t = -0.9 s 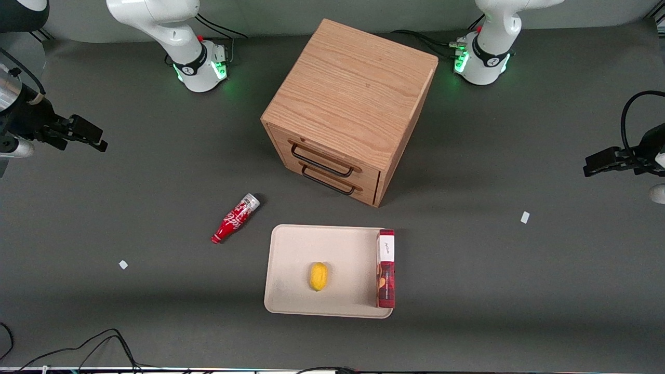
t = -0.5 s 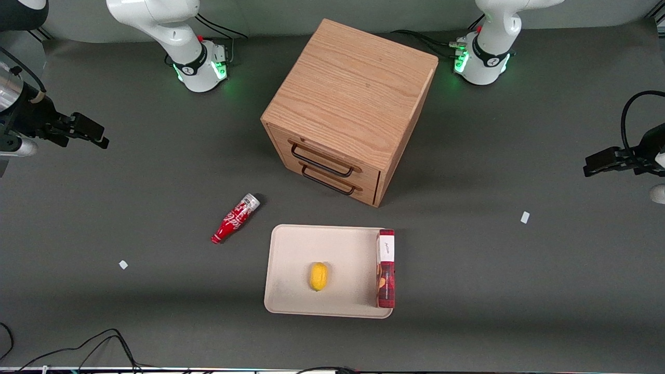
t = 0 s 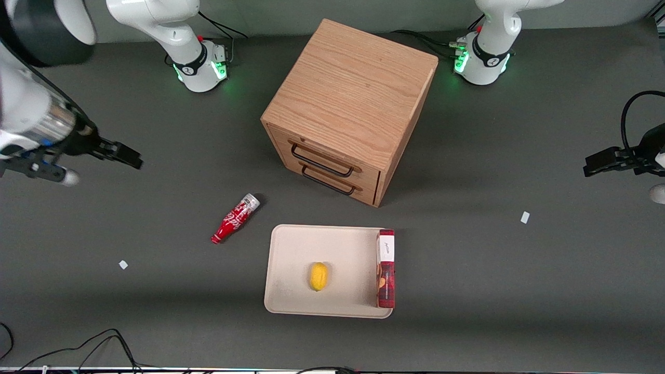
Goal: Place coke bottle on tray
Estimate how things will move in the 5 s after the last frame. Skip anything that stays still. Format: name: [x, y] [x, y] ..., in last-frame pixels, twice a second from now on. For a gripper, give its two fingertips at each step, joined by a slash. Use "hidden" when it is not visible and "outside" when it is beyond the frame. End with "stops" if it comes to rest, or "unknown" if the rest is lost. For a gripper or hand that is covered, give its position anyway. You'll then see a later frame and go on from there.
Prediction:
red coke bottle: [237, 217] [237, 217] [237, 217] [237, 217] [237, 217] [235, 220] [234, 222] [235, 228] [242, 240] [248, 252] [262, 264]
gripper: [107, 157]/[140, 166] [169, 184]/[195, 200] [206, 196]/[227, 213] [219, 206]/[238, 222] [227, 210]/[246, 226] [233, 214]/[244, 223] [233, 218]/[244, 227] [220, 219]/[234, 227] [203, 221]/[221, 226] [233, 243]/[253, 243] [260, 267]/[278, 267]

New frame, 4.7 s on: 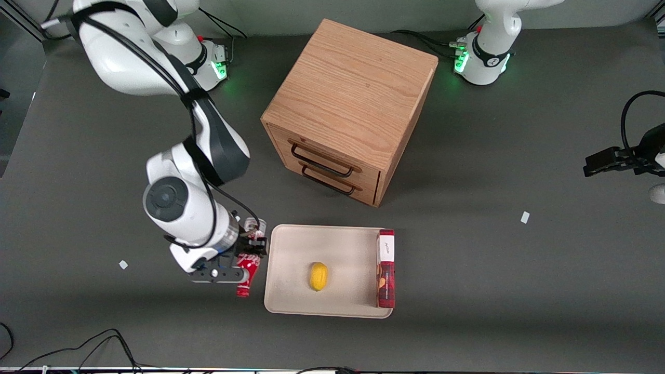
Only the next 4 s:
red coke bottle: [250, 257] [268, 268] [283, 277] [291, 279] [298, 279] stops
gripper: [244, 255]/[263, 255] [265, 272]/[283, 272] [277, 276]/[294, 276] [273, 278]/[298, 278] [266, 282]/[295, 282] [207, 265]/[240, 267] [147, 223]/[183, 225] [103, 163]/[139, 164] [90, 138]/[126, 139]

